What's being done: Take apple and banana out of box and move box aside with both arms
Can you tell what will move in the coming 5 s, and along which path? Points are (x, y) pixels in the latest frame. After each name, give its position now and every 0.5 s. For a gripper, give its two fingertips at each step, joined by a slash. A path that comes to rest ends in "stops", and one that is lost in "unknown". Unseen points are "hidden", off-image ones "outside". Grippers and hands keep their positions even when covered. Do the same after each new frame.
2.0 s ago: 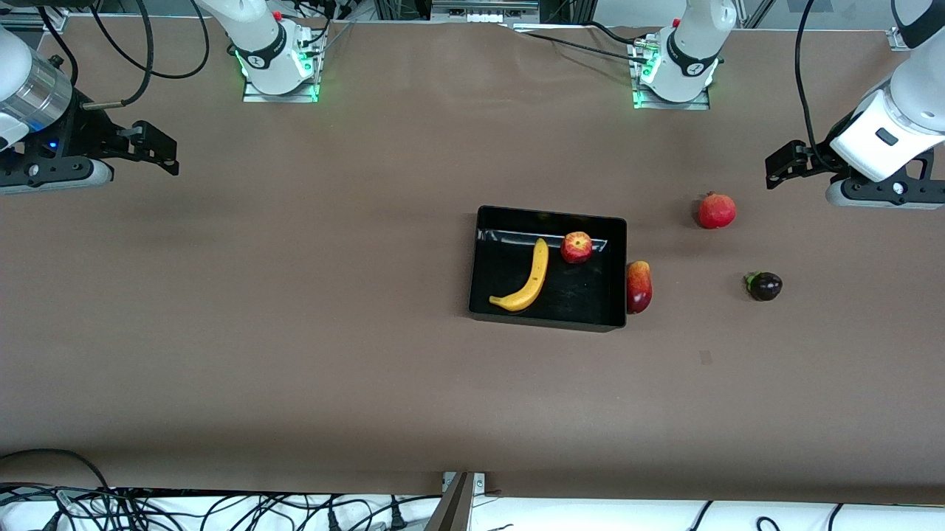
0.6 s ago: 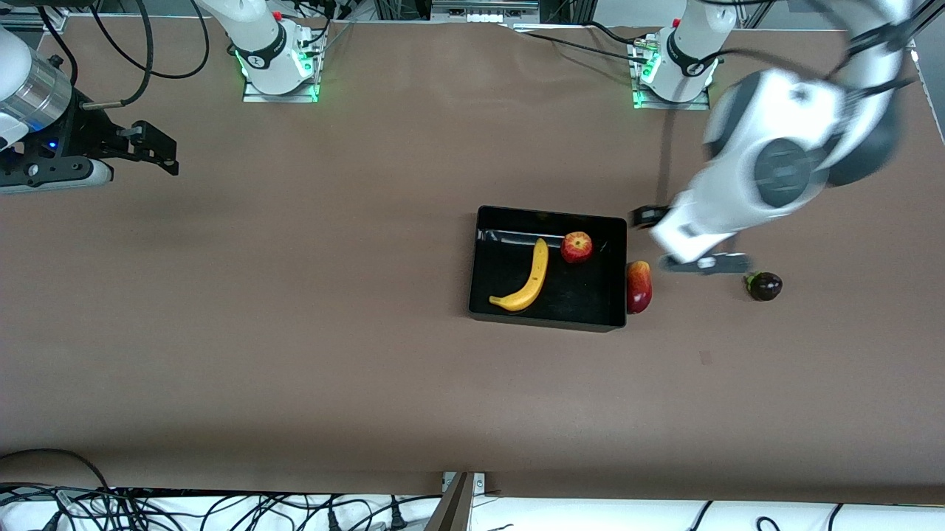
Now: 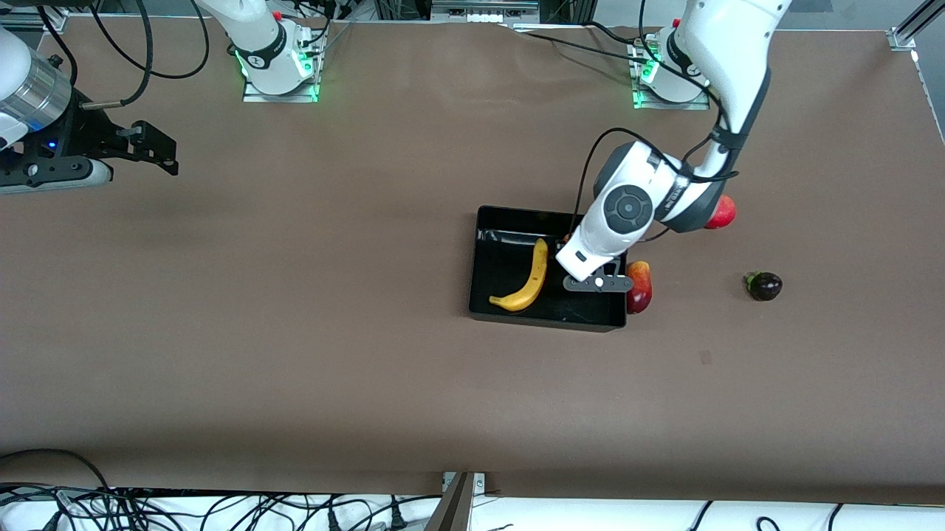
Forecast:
red-yellow apple: (576, 246) hidden hidden (654, 240) (677, 243) (675, 243) (675, 243) (675, 243) (675, 243) (675, 243) hidden
yellow banana: (526, 280) (526, 280) (526, 280) (526, 280) (526, 280) (526, 280) (526, 280) (525, 281) (527, 284) (559, 290) (633, 297)
robot's left gripper: (560, 257)/(600, 257) (559, 251)/(589, 251) (568, 254)/(596, 254) (656, 246)/(686, 247) (660, 247)/(686, 250) (648, 258)/(688, 265) (554, 271)/(595, 280) (513, 267)/(550, 272) (524, 274)/(538, 275) (554, 274)/(570, 274) (666, 289)/(683, 288)

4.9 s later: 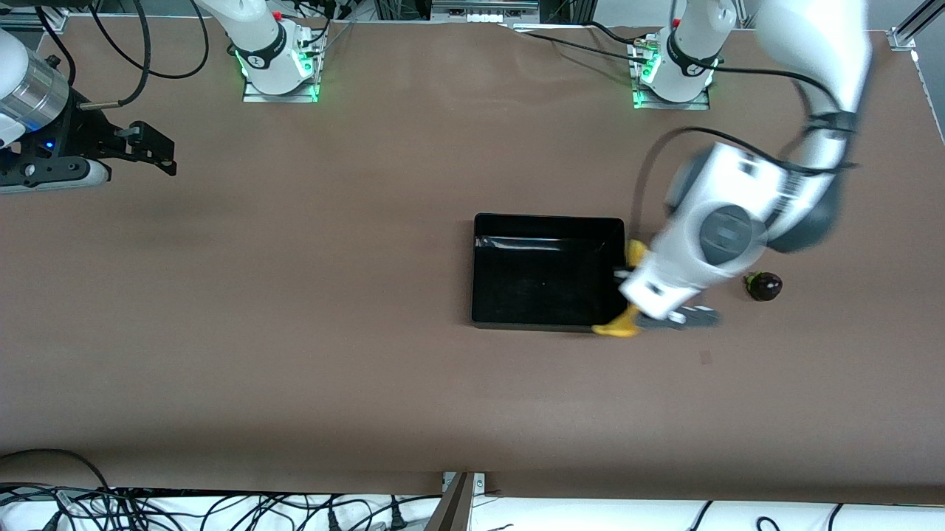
yellow banana: (628, 296) (655, 299) (682, 301) (704, 302) stops
black rectangular box: (551, 273) (551, 273) (551, 273) (551, 273) (551, 273) (551, 273) (551, 273) (551, 273) (551, 273) (544, 276) (499, 284)
robot's left gripper: (634, 282)/(651, 281) (717, 294)/(732, 296) (704, 294)/(730, 300) (731, 276)/(778, 286) (787, 233)/(848, 237) (785, 208)/(844, 204) (784, 207)/(843, 204) (778, 196)/(836, 194) (765, 185)/(823, 185) (761, 192)/(820, 192) (761, 217)/(818, 217)
robot's right gripper: (112, 176)/(172, 171) (112, 176)/(171, 171) (112, 176)/(171, 171) (112, 176)/(172, 171) (137, 200)/(195, 194) (222, 214)/(271, 203) (356, 241)/(402, 239) (441, 245)/(481, 249) (455, 255)/(489, 258) (470, 260)/(474, 260) (429, 265)/(430, 265)

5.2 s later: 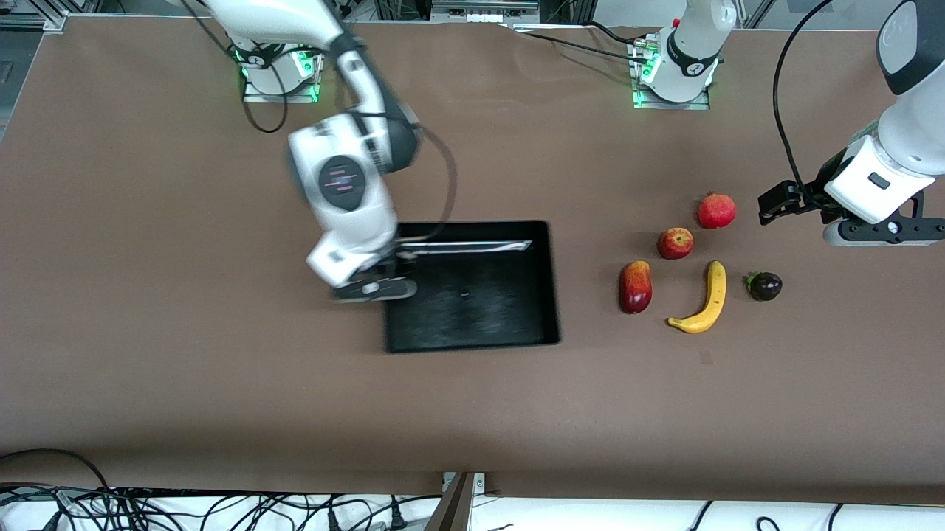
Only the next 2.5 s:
black rectangular box: (471, 286) (352, 295) (297, 287) (289, 279) stops
robot's right gripper: (385, 275)/(387, 275) (268, 286)/(269, 286) (226, 276)/(227, 276) (222, 263)/(223, 263) (208, 266)/(232, 266) (171, 253)/(217, 250)

